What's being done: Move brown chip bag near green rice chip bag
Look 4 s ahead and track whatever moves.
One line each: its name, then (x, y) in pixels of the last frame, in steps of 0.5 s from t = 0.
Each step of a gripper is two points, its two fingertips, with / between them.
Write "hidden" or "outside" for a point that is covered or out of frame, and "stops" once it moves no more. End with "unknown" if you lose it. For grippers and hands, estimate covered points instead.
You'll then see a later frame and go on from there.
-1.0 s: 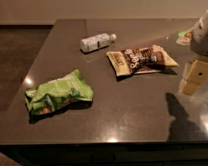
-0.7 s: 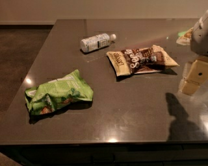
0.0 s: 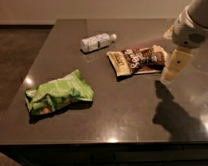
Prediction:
brown chip bag: (140, 61) (140, 61) (140, 61) (140, 61) (140, 62) (138, 65) (129, 66) (116, 66) (103, 67)
robot gripper: (165, 83)/(163, 37) (155, 78)/(156, 37) (149, 76)/(150, 39) (145, 74)/(146, 41) (141, 71)/(141, 48) (138, 68)/(137, 57) (129, 66)/(128, 59) (117, 64)/(116, 58) (106, 63)/(105, 57)

